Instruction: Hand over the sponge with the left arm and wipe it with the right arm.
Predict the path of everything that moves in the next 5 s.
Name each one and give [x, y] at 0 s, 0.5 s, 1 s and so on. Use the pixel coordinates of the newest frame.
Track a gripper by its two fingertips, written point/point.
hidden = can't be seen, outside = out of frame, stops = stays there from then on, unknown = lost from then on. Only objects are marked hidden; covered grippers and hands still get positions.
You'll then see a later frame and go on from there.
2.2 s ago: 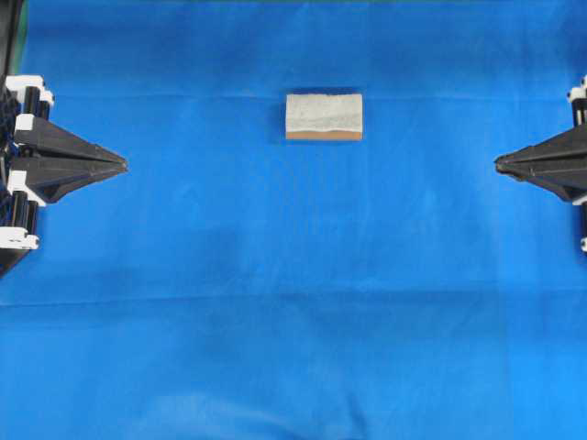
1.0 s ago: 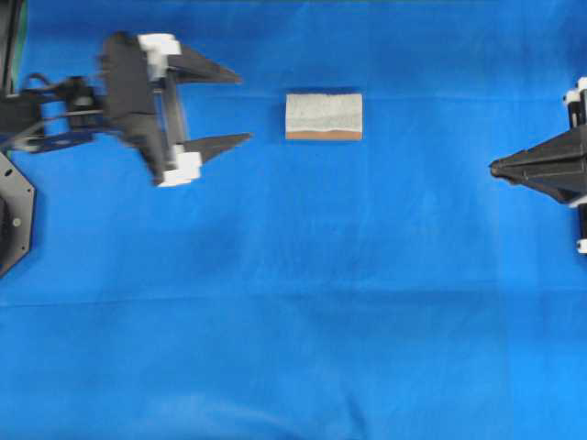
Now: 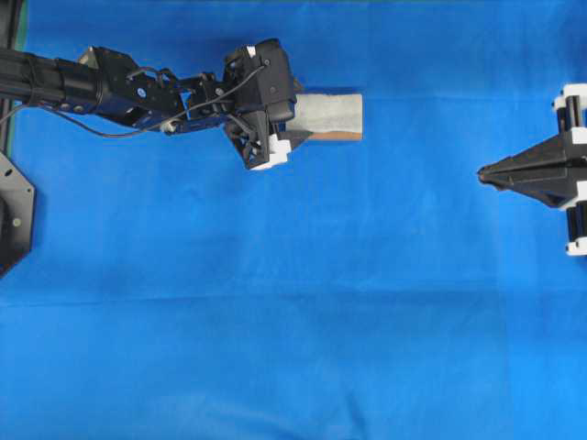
grey and orange sponge: [324, 116] [324, 118] [323, 134] [323, 173] [324, 210] [324, 210] [323, 210] [321, 210] [321, 211] [321, 212] [321, 217]
robot's left gripper: [301, 83]/[313, 139] [303, 102]/[308, 126] [299, 108]/[304, 134] [305, 169]/[308, 198] [304, 187]/[307, 216] [304, 187]/[307, 216] [304, 188]/[307, 216] [303, 188]/[306, 217] [307, 192]/[309, 213] [292, 164]/[296, 231] [236, 172]/[231, 246]
robot's right gripper: [487, 186]/[485, 166] [486, 187]/[485, 166] [486, 187]/[484, 166] [482, 187]/[480, 167] [466, 191]/[464, 171] [395, 232]/[390, 168] [332, 238]/[332, 170] [323, 243]/[324, 178] [327, 225]/[326, 194] stops

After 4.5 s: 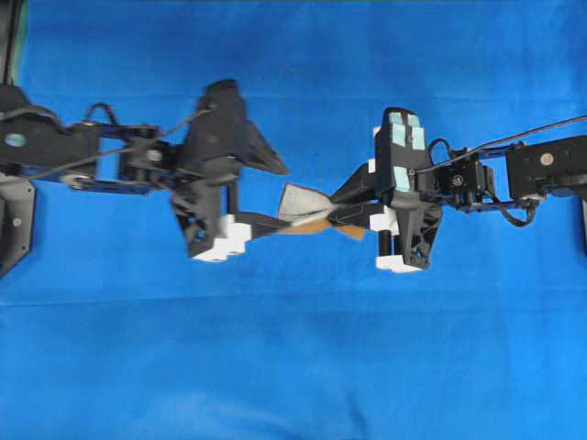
grey and orange sponge: [321, 212] [321, 217] [321, 223] [323, 209] [328, 172] [331, 153] [327, 207] [328, 251] [334, 195] [332, 215] [331, 237]
robot's left gripper: [291, 164]/[295, 232] [234, 172]/[229, 246] [224, 168]/[216, 244] stops
robot's right gripper: [329, 226]/[329, 196] [329, 226]/[329, 195] [327, 237]/[327, 209] [327, 238]/[328, 212] [335, 167]/[337, 141] [340, 152]/[342, 126] [339, 260]/[337, 234] [343, 286]/[339, 260] [346, 173]/[346, 148] [344, 160]/[345, 135] [346, 268]/[342, 242]

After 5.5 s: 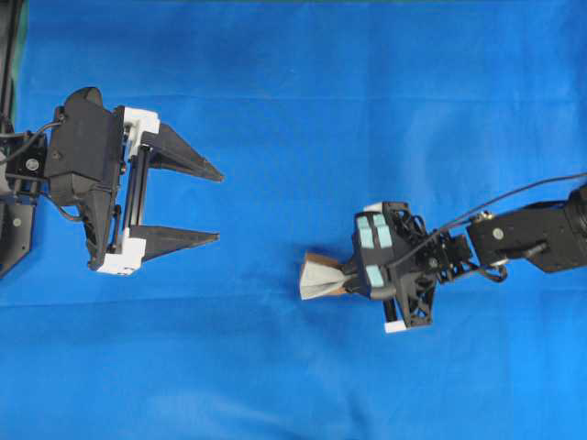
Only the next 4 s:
grey and orange sponge: [335, 277] [335, 216] [334, 196] [333, 191] stops
robot's left gripper: [222, 170]/[215, 245] [222, 170]/[215, 245] [222, 170]/[215, 246] [221, 170]/[214, 246] [221, 170]/[214, 246] [221, 170]/[214, 246] [221, 170]/[214, 245] [171, 155]/[160, 234] [103, 157]/[89, 235]
robot's right gripper: [351, 296]/[346, 270] [344, 208]/[344, 183] [340, 200]/[340, 175] [339, 218]/[338, 161] [339, 218]/[339, 159] [364, 195]/[367, 124] [365, 198]/[367, 127] [450, 199]/[451, 120] [517, 218]/[513, 144]

